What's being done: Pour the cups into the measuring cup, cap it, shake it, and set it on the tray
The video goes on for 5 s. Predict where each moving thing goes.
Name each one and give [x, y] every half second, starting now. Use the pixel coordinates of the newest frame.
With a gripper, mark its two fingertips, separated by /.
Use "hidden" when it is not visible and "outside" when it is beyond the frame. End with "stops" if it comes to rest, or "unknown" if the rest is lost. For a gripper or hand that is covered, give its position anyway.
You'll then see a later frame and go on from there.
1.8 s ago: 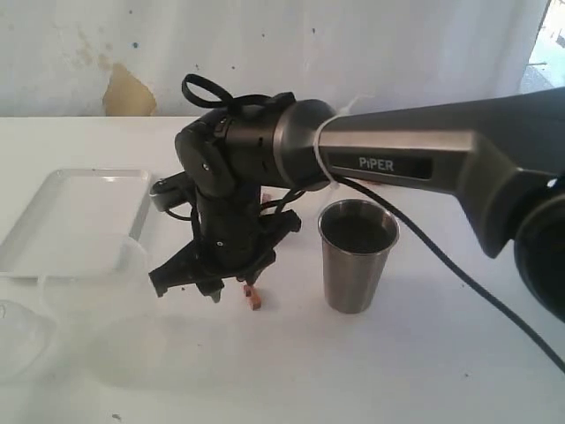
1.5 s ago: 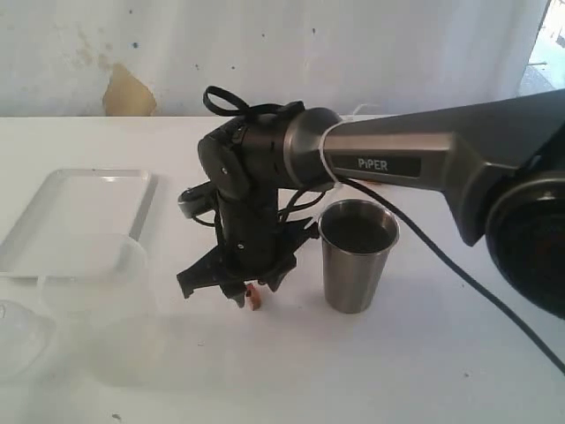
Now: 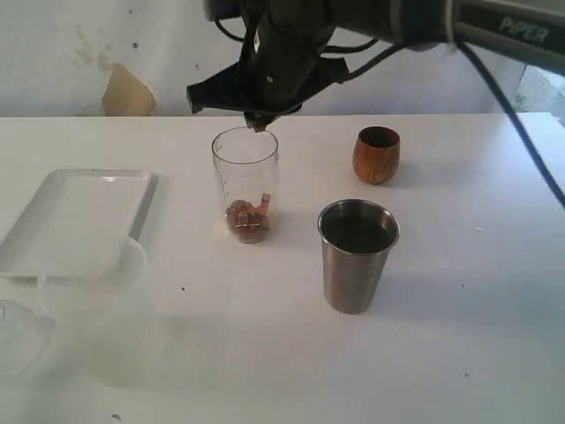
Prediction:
small brown block: [259, 125] [258, 166] [257, 207] stops
robot's right gripper: [250, 125]/[261, 122] [225, 121]/[257, 113] [228, 96]/[279, 83] [270, 14]/outside [285, 48]/[383, 6] [284, 158]/[379, 102] [344, 211]/[429, 173] [345, 277]/[424, 236] [332, 289]/[405, 250] [324, 294]/[394, 260] [303, 266]/[371, 237]

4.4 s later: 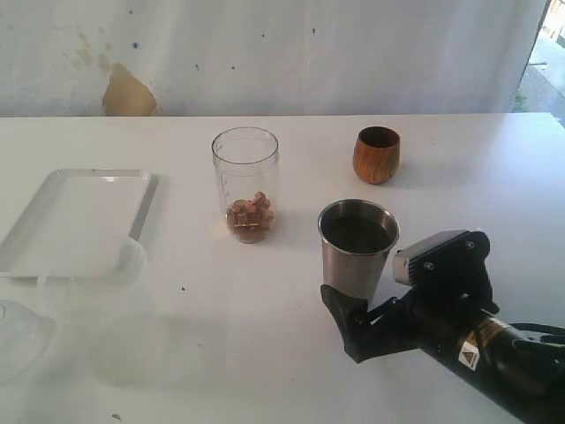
steel cup: [357, 254] [357, 254] [357, 254] [357, 254] [357, 254] [355, 252] [331, 209] [304, 147] [309, 127] [321, 118] [317, 103]
robot's right gripper: [328, 295]/[399, 261] [306, 269]/[373, 239] [310, 261]/[379, 235] [307, 252]/[375, 227] [309, 257]/[375, 233] [317, 257]/[368, 238] [300, 226]/[350, 202] [275, 150]/[324, 122] [286, 126]/[334, 101] [295, 126]/[339, 93] [291, 114]/[333, 77]

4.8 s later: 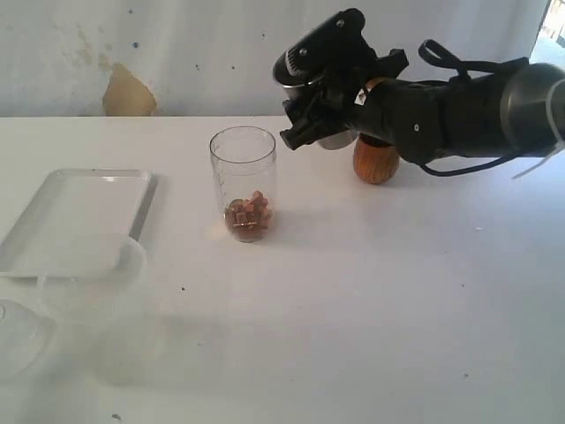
steel cup: [318, 102] [317, 104] [317, 105] [314, 110] [313, 108] [310, 103] [301, 113] [299, 110] [298, 97] [297, 90] [298, 104]
robot's right gripper: [290, 108]/[335, 74] [291, 115]/[332, 76] [291, 116]/[332, 77] [289, 121]/[331, 84] [289, 122]/[328, 81] [286, 115]/[325, 73] [278, 131]/[313, 88] [277, 131]/[310, 84] [274, 116]/[307, 69] [274, 111]/[304, 61] [276, 129]/[303, 80]

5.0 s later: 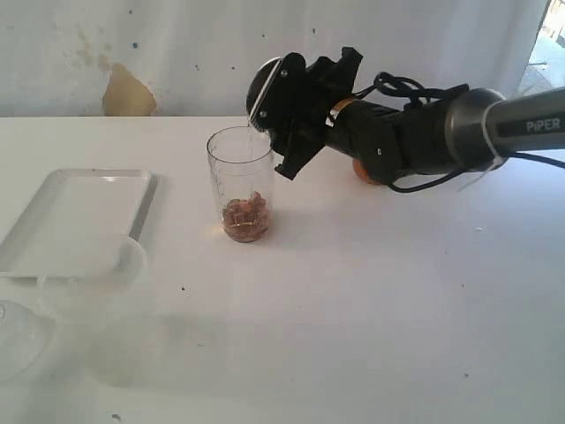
steel cup: [298, 104] [298, 102] [297, 94] [298, 86] [299, 79] [308, 122] [345, 147] [382, 171] [411, 192] stops
robot's right gripper: [276, 129]/[303, 80] [277, 125]/[300, 74] [279, 118]/[298, 64] [282, 112]/[295, 56] [284, 106]/[297, 49] [278, 129]/[323, 102] [345, 128]/[399, 122] [373, 147]/[422, 138] [379, 198]/[422, 183] [376, 199]/[419, 185] [370, 188]/[428, 169]

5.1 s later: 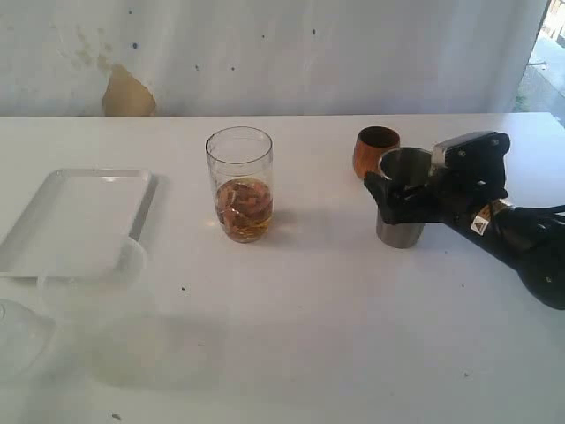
robot's right gripper: [370, 180]/[430, 161] [382, 128]/[449, 106] [429, 21]/[465, 14] outside outside outside outside outside outside outside outside

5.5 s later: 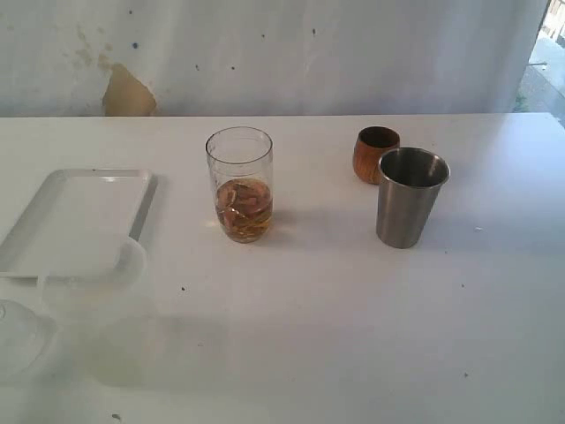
clear domed lid: [12, 341] [12, 341] [12, 341] [12, 341] [12, 341] [12, 341] [12, 341] [11, 337] [7, 269] [61, 156] [208, 105]
robot's left gripper: outside outside outside outside outside outside outside outside outside outside/[38, 60] [174, 80]/[209, 82]

